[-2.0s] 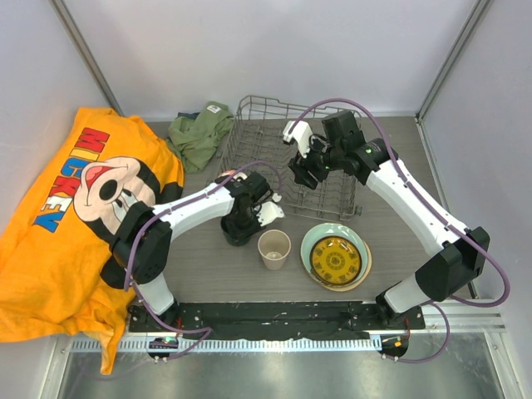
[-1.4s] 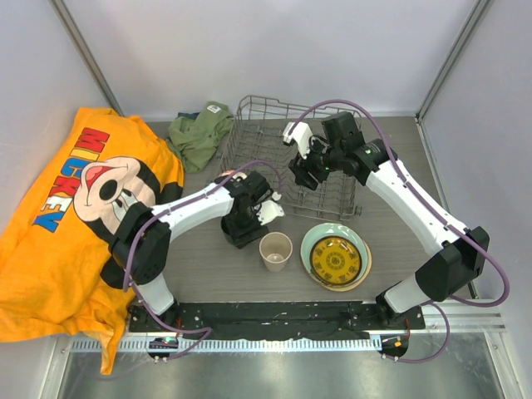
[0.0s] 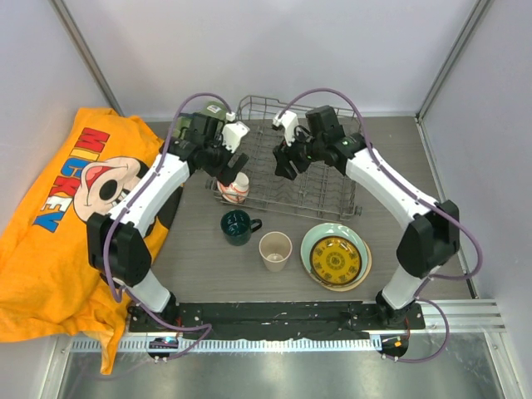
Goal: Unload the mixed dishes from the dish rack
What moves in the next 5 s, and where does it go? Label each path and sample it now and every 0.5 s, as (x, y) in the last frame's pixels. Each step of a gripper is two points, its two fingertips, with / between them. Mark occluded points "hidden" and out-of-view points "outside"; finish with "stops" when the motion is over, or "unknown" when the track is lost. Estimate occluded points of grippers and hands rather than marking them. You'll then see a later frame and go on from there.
robot's left gripper: (214, 161)/(234, 179) (200, 161)/(223, 176) (196, 166)/(219, 181) (195, 168)/(218, 183) (193, 172)/(216, 187) (191, 174)/(214, 188) stops
robot's right gripper: (276, 173)/(286, 159) (255, 173)/(265, 161) (245, 176)/(256, 165) (242, 177)/(253, 166) (236, 183)/(247, 172) (236, 184)/(246, 173) (235, 186)/(246, 175) stops

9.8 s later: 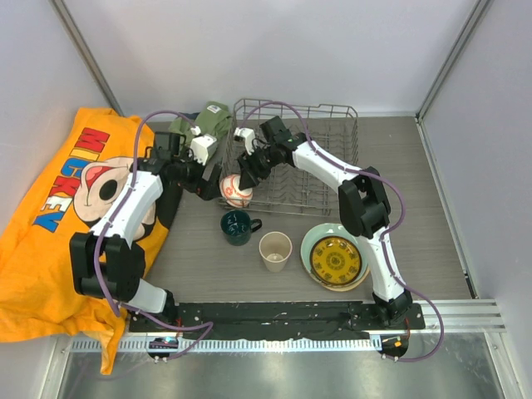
orange and white patterned bowl: (236, 191) (244, 184) (246, 179) (245, 173) (244, 166) (241, 163) (239, 162) (236, 165) (228, 165) (206, 174) hidden
robot's left gripper: (200, 180)/(220, 193) (201, 179)/(221, 192) (209, 177)/(229, 187) (220, 174)/(237, 178) (228, 174)/(241, 174) (241, 167)/(246, 166) (244, 168)/(245, 168) (242, 170)/(243, 170) (233, 170)/(234, 170) (210, 185)/(212, 187) (210, 243)/(212, 247)
robot's right gripper: (241, 188)/(247, 180) (248, 181)/(255, 174) (251, 176)/(257, 170) (251, 167)/(258, 162) (249, 163)/(256, 159) (248, 159)/(253, 155) (247, 162)/(253, 158) (247, 165)/(252, 161) (249, 165)/(257, 159) (253, 164)/(261, 155) (258, 174)/(268, 165)

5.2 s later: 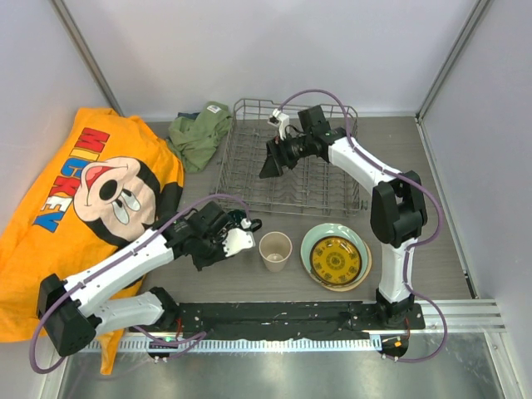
orange and white patterned bowl: hidden (219, 249) (225, 257) (228, 258) (231, 258) (234, 260) stops
robot's left gripper: (209, 259)/(210, 263) (210, 261)/(210, 265) (215, 269)/(215, 273) (218, 271)/(218, 275) (225, 270)/(224, 274) (226, 271)/(226, 275) (227, 269)/(225, 280) (227, 267)/(224, 282) (224, 257)/(222, 279) (214, 239)/(219, 268) (203, 205)/(220, 233)
robot's right gripper: (260, 177)/(270, 168) (261, 179)/(271, 170) (262, 180)/(272, 171) (262, 181)/(272, 172) (262, 182)/(273, 173) (263, 183)/(273, 173) (263, 183)/(273, 173) (264, 183)/(274, 174) (268, 180)/(279, 171) (281, 160)/(298, 148) (299, 146)/(322, 138)

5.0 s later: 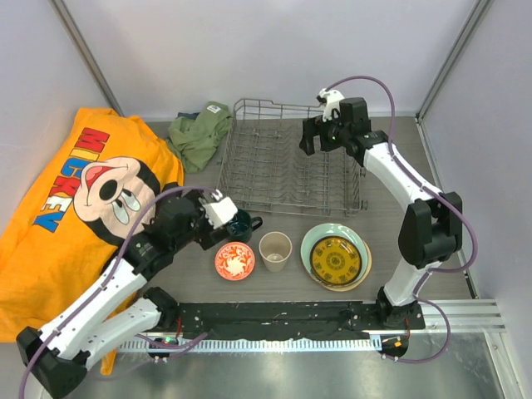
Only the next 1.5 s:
robot's left gripper: (199, 199)/(218, 226) (163, 142)/(195, 150) (156, 129)/(186, 128) (154, 122)/(184, 120)
robot's right gripper: (302, 145)/(326, 137) (331, 118)/(362, 114) (346, 112)/(380, 112) (351, 119)/(384, 119)

